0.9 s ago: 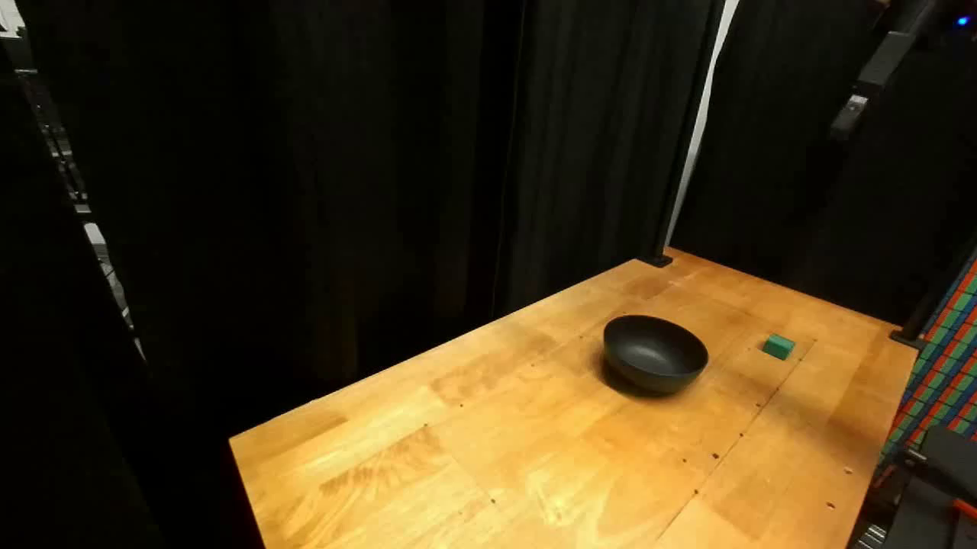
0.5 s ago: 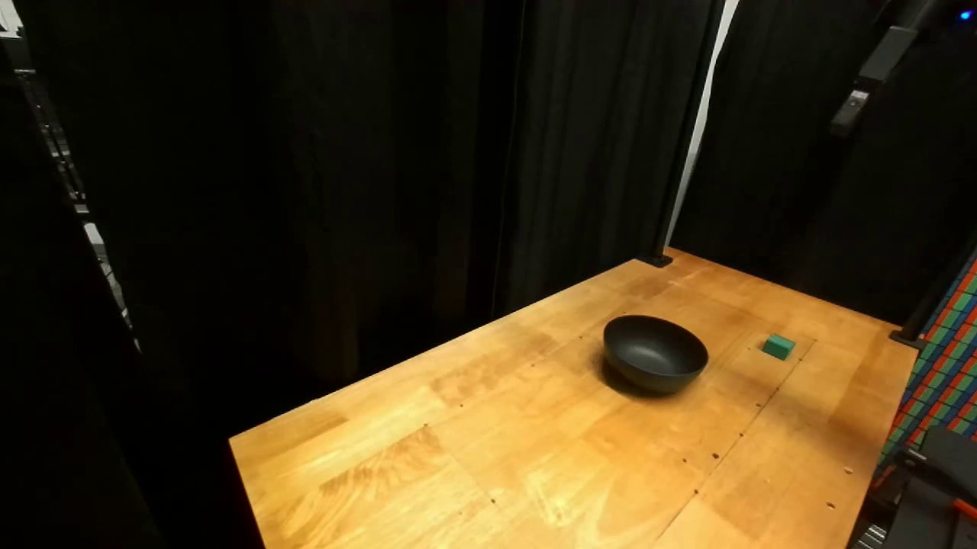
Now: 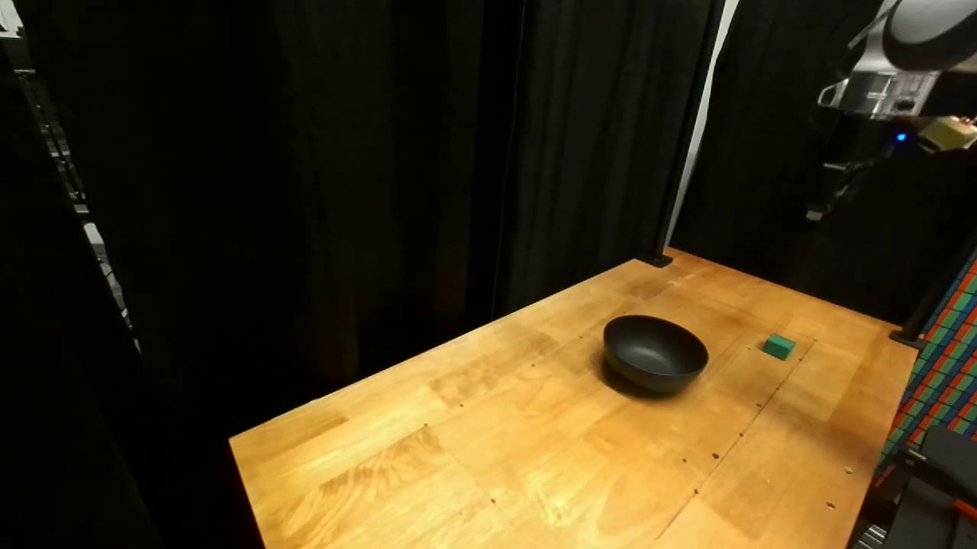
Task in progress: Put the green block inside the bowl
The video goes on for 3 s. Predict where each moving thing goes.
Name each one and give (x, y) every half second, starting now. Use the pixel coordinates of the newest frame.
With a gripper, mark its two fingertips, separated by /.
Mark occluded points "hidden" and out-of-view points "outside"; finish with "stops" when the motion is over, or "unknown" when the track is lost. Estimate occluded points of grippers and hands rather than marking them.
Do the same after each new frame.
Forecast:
green block: (779, 346) (779, 346) (779, 346) (779, 346) (783, 348) (769, 331) (716, 294)
gripper: (830, 225)/(811, 236) (825, 299)/(798, 309) (815, 334)/(786, 343) (804, 349)/(775, 360) (792, 352)/(773, 359) (780, 335)/(767, 338) (714, 302)/(701, 302)

